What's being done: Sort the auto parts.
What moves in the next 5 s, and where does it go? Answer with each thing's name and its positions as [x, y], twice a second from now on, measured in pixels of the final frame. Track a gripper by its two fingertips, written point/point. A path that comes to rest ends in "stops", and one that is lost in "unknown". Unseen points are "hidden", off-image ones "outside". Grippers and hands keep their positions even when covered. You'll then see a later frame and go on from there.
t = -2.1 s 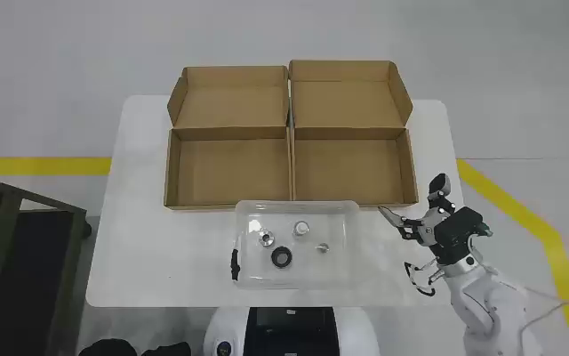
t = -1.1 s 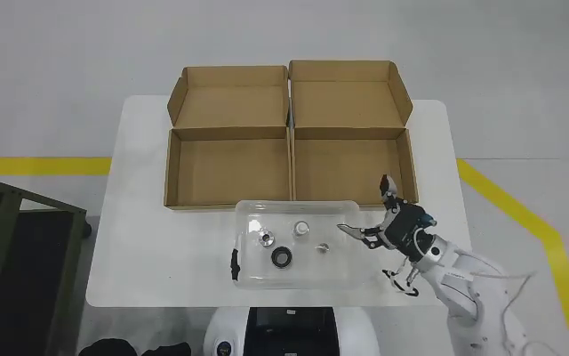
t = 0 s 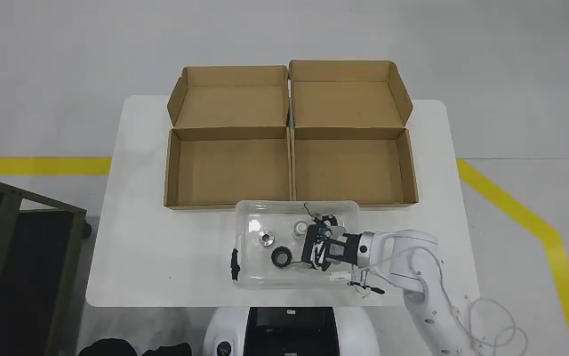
white spray bottle: [301, 230] [301, 230] [301, 230] [298, 227] [290, 222] [300, 203] [317, 193] [322, 186] [328, 177] [334, 167] [326, 166]
robot's right gripper: [291, 268]/[304, 207] [294, 263]/[307, 207] [292, 245]/[300, 217] [291, 241]/[295, 224] [284, 231]/[289, 211] [295, 212]/[299, 191] [310, 205]/[316, 180] [325, 201]/[330, 175] [317, 184]/[325, 164] [328, 170]/[338, 157] [316, 170]/[325, 158]

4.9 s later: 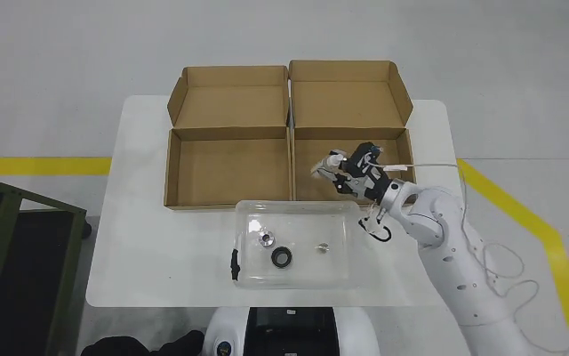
white spray bottle: [327, 166] [319, 168] stops
robot's right gripper: [319, 169]/[328, 157] [311, 171]/[320, 160] [304, 180]/[325, 154] [308, 197]/[338, 146] [304, 261]/[317, 196] [313, 278]/[322, 217] [318, 267]/[325, 221] [320, 255]/[322, 236] [313, 244]/[314, 237] [299, 219]/[302, 211] [276, 210]/[279, 200]

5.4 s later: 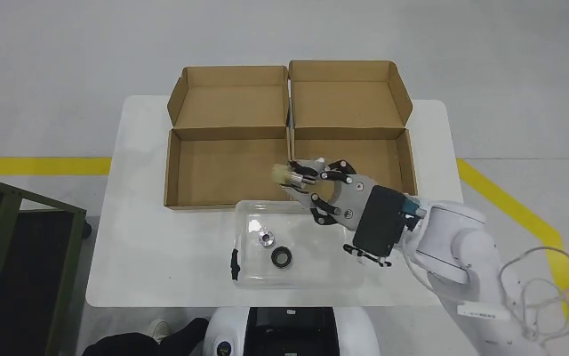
small metal fitting with yellowish end: [289, 177] [292, 172] [316, 172] [340, 173] hidden hidden hidden hidden hidden [337, 172] [337, 172]
robot's right gripper: [283, 181]/[288, 169] [288, 176]/[292, 164] [299, 186]/[302, 178] [334, 176]/[337, 169] [341, 173]/[344, 167] [339, 173]/[342, 168] [333, 175]/[337, 168] [330, 179]/[342, 155] [324, 207]/[335, 176] [293, 252]/[295, 214] [288, 270]/[287, 231]

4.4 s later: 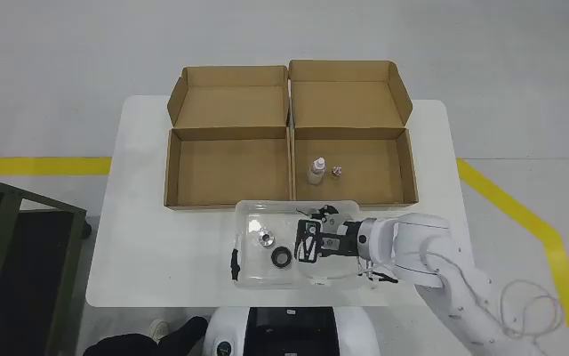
black cylindrical sleeve: [281, 257] [281, 257] [281, 257] [281, 257] [280, 256] [283, 246] [290, 239] [298, 237] [297, 238] [295, 238] [289, 235]
robot's right gripper: [297, 245]/[302, 207] [287, 267]/[287, 228] [287, 280]/[284, 237] [284, 277]/[280, 237] [278, 269]/[275, 245] [280, 259]/[278, 234] [295, 249]/[295, 225] [298, 258]/[299, 219] [295, 258]/[295, 216] [291, 250]/[291, 225] [283, 251]/[283, 224]

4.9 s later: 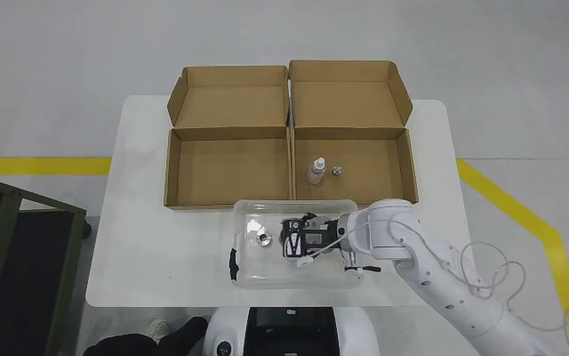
black cylindrical sleeve: [290, 238] [284, 224] [279, 210] [277, 190] [270, 184] [263, 179] stops
robot's right gripper: [285, 250]/[285, 224] [276, 242]/[277, 213] [269, 228]/[271, 195] [270, 209]/[273, 172] [268, 201]/[272, 162] [254, 198]/[257, 166] [254, 184]/[259, 158] [256, 185]/[262, 162] [258, 189]/[263, 167] [254, 184]/[261, 158] [250, 201]/[255, 161]

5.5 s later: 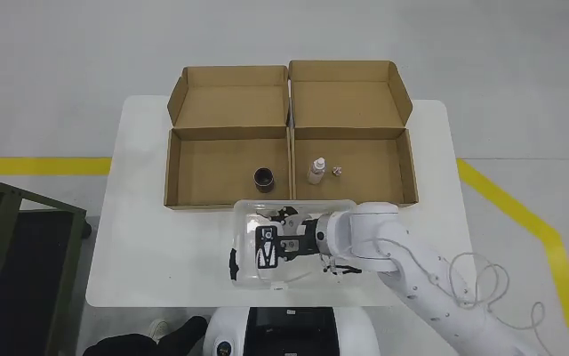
silver hollow metal fitting: hidden hidden hidden hidden hidden [264, 219] [286, 194] [288, 187] [266, 189] [244, 187] hidden
robot's right gripper: [263, 256]/[263, 209] [265, 259]/[264, 220] [262, 258]/[260, 224] [258, 248]/[258, 232] [251, 246]/[250, 228] [257, 230]/[258, 210] [276, 202]/[281, 179] [288, 193]/[294, 169] [250, 208]/[253, 188] [235, 192]/[237, 175] [227, 186]/[229, 170]

